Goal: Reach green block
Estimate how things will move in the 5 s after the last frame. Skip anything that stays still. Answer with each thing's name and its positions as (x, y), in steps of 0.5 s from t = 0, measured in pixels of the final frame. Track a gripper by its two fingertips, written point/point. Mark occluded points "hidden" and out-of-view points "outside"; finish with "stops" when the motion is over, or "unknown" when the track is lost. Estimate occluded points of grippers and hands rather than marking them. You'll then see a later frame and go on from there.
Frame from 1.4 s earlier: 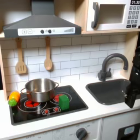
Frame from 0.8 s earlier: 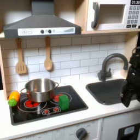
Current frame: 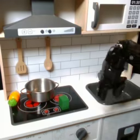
gripper: (101, 99)/(113, 95) (90, 96)/(101, 93) (77, 94)/(88, 91) (65, 94)/(76, 90) (60, 94)/(71, 91) (59, 95)/(69, 92) (60, 94)/(70, 91) (59, 98)/(69, 95) (58, 100)/(68, 97) (58, 104)/(68, 100) (58, 107)/(67, 103)

